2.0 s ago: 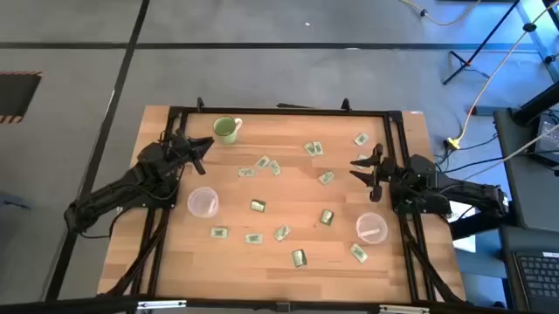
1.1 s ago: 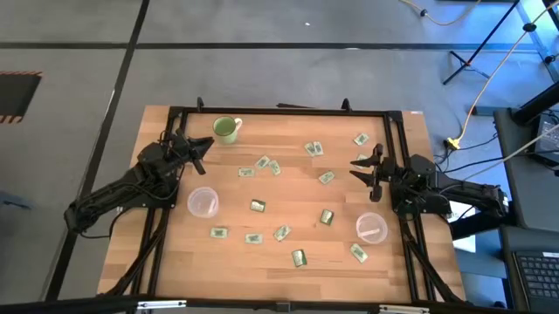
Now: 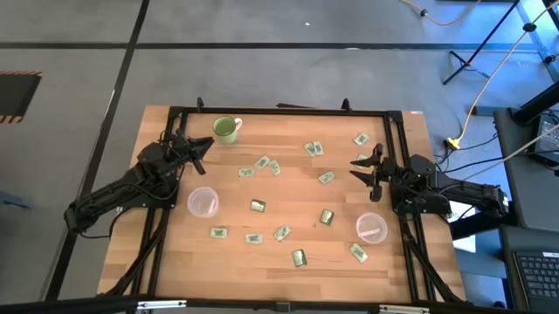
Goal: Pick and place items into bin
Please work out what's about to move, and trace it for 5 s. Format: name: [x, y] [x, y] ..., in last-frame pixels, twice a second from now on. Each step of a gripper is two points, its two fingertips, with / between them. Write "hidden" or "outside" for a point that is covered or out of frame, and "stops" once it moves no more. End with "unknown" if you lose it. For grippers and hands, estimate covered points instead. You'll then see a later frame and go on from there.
robot's left gripper: [213, 139]/[215, 141] [213, 139]/[215, 141] [213, 139]/[215, 141] [213, 139]/[215, 141] [213, 139]/[215, 141] [213, 139]/[215, 141] [213, 139]/[215, 141] [213, 139]/[215, 141] [214, 139]/[215, 141] [221, 151]/[221, 159] [242, 186]/[239, 194]

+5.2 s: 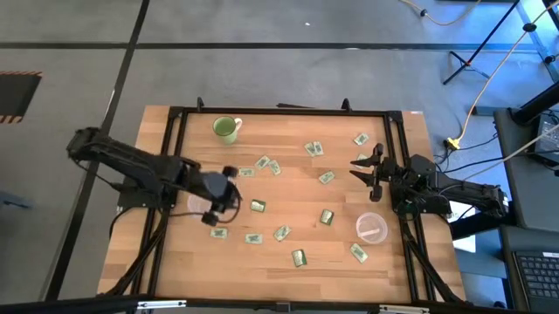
robot's left gripper: [241, 201]/[238, 209] [233, 231]/[231, 236] [229, 227]/[227, 233] [224, 228]/[222, 233] [224, 229]/[223, 230] [235, 224]/[235, 224] [222, 192]/[222, 192] [213, 196]/[213, 196] [212, 198]/[212, 198] [212, 192]/[213, 195] [224, 188]/[224, 192]

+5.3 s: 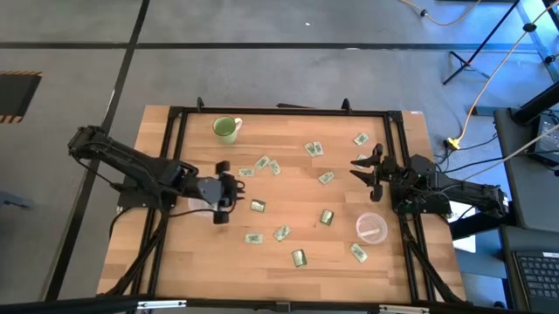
small green packet: [253, 238] [253, 238] hidden hidden hidden hidden [250, 223] hidden hidden hidden hidden
robot's left gripper: [245, 193]/[245, 198] [261, 225]/[259, 229] [256, 240]/[254, 244] [253, 241]/[252, 245] [253, 242]/[252, 243] [253, 242]/[253, 242] [250, 227]/[250, 227] [216, 197]/[216, 197] [213, 200]/[213, 200] [205, 201]/[205, 201] [206, 200]/[206, 201]

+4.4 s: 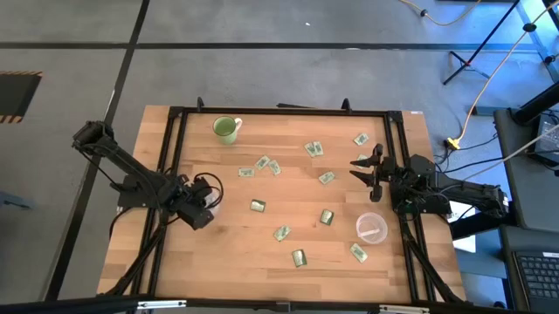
small green packet: [246, 172] [246, 172] [246, 172] hidden hidden hidden hidden hidden hidden hidden [211, 195]
robot's left gripper: [205, 201]/[205, 201] [206, 200]/[206, 201] [211, 196]/[212, 199] [235, 177]/[237, 182] [251, 166]/[253, 171] [249, 171]/[250, 174] [249, 174]/[249, 174] [246, 177]/[246, 177] [224, 196]/[224, 196] [212, 199]/[212, 199] [205, 200]/[205, 200]

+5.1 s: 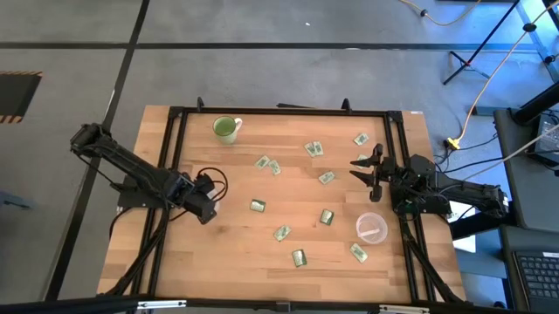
small green packet: [263, 162] [263, 162] [263, 162] [263, 162] [263, 162] [263, 162] [265, 163] [259, 162] hidden hidden [210, 197]
robot's left gripper: [205, 200]/[205, 200] [204, 199]/[206, 202] [232, 177]/[234, 180] [258, 158]/[259, 161] [263, 162]/[264, 165] [262, 163]/[263, 165] [262, 165]/[262, 165] [258, 165]/[258, 165] [229, 189]/[229, 189] [212, 199]/[213, 199] [202, 202]/[202, 202]

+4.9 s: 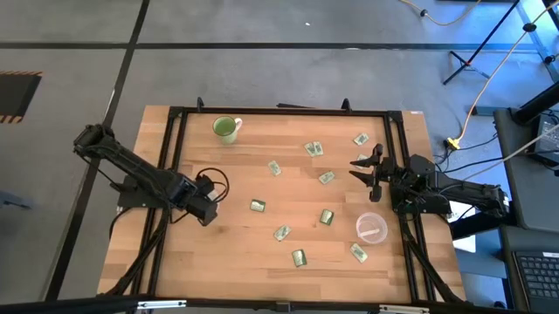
small green packet: [282, 233] [282, 233] [282, 233] [282, 233] [282, 233] [282, 233] [282, 233] [283, 233] [282, 234] [277, 227] [264, 208]
robot's left gripper: [202, 202]/[202, 203] [202, 200]/[203, 202] [213, 188]/[215, 191] [253, 173]/[254, 176] [279, 194]/[278, 199] [287, 222]/[284, 228] [287, 228]/[284, 234] [285, 231]/[283, 236] [283, 233]/[282, 234] [282, 230]/[282, 230] [258, 198]/[258, 198]

